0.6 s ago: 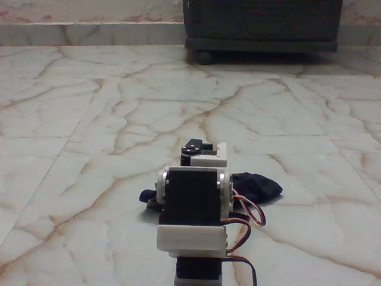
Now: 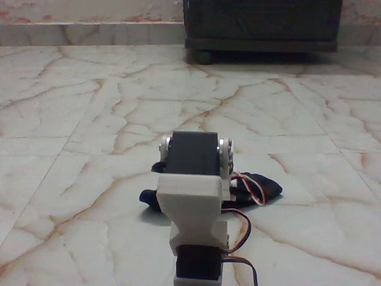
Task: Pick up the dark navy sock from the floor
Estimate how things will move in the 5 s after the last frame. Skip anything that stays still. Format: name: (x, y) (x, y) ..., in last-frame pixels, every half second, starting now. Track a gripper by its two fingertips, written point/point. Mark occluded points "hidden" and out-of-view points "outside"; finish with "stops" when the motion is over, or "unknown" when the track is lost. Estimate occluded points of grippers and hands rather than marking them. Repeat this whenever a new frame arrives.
dark navy sock: (211, 193) (211, 193) (211, 193) (211, 194) (211, 195) (212, 197) (218, 202) (225, 197) (234, 180) (243, 162) (244, 153)
gripper: (224, 151)/(224, 151) (229, 154)/(229, 154) (233, 158)/(233, 158) (231, 185)/(231, 182) (218, 213)/(218, 208) (220, 220)/(219, 218) (224, 220)/(224, 220) (226, 203)/(226, 202) (232, 177)/(232, 177) (229, 155)/(229, 154) (227, 157)/(227, 157)

